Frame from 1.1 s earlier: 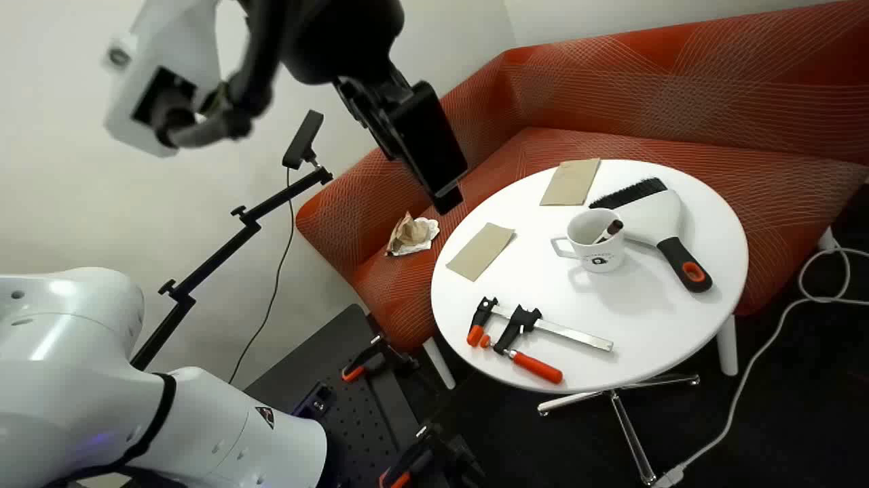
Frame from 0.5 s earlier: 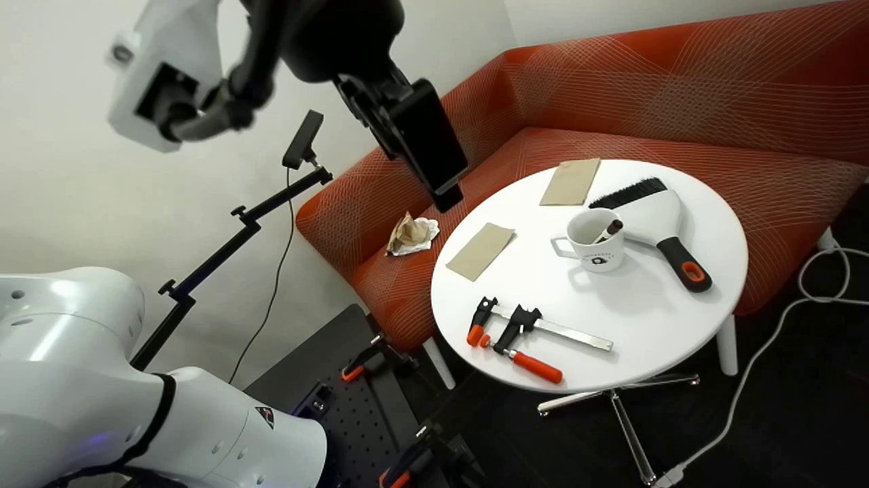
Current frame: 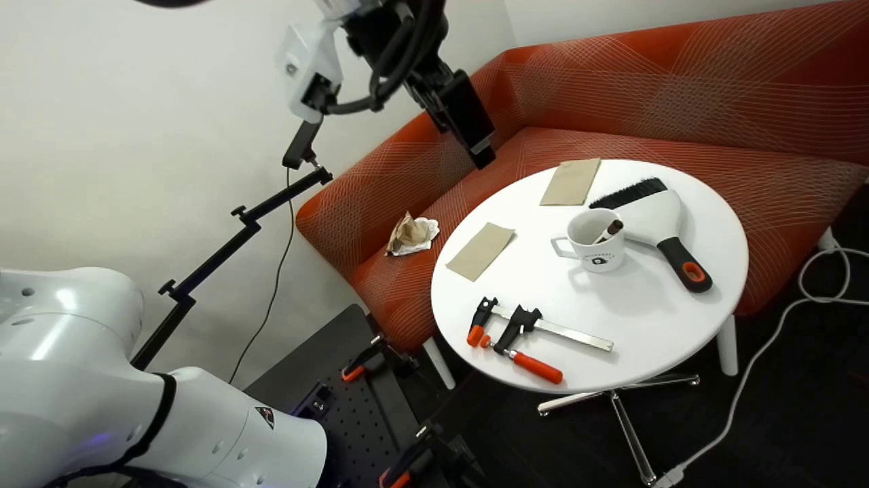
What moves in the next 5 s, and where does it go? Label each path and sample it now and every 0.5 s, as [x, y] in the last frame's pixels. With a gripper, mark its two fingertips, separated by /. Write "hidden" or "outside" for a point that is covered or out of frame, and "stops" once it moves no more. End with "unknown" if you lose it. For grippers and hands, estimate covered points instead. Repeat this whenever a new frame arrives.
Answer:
gripper: [487, 161]/[450, 130] [535, 183]/[516, 148] [563, 199]/[558, 162] [566, 196]/[561, 160] [563, 201]/[560, 165] [571, 211]/[575, 174] [581, 222]/[588, 188] [591, 223]/[595, 199] [593, 227]/[595, 218] [594, 235]/[597, 223] [600, 240]/[602, 227]

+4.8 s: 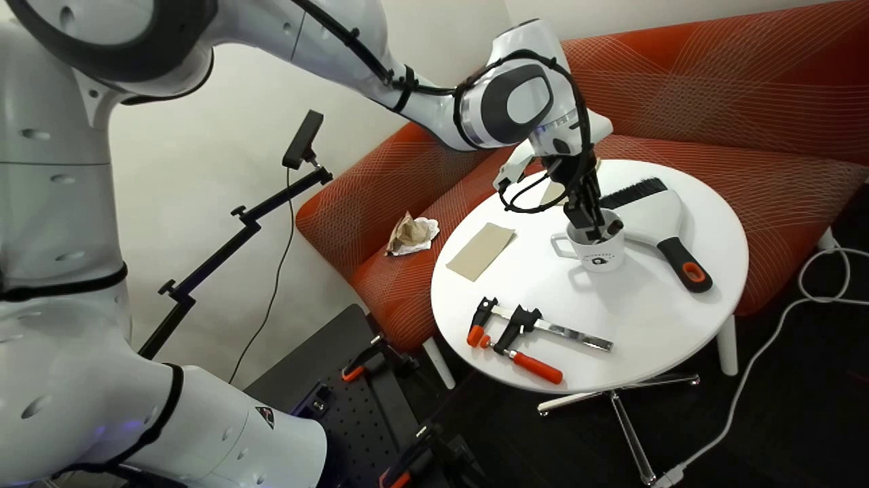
marker with black cap: [603, 239] [603, 238] [607, 233] [597, 198] [557, 163] [521, 177] [523, 209] [526, 220] [534, 241] [547, 253] [563, 260]
gripper: [597, 238]/[600, 225] [604, 243]/[607, 230] [612, 236]/[613, 231] [602, 203]/[603, 198] [562, 163]/[560, 158] [527, 175]/[523, 172] [529, 208]/[524, 205] [531, 226]/[526, 224] [535, 233]/[524, 228] [541, 229]/[516, 218] [541, 225]/[514, 215]

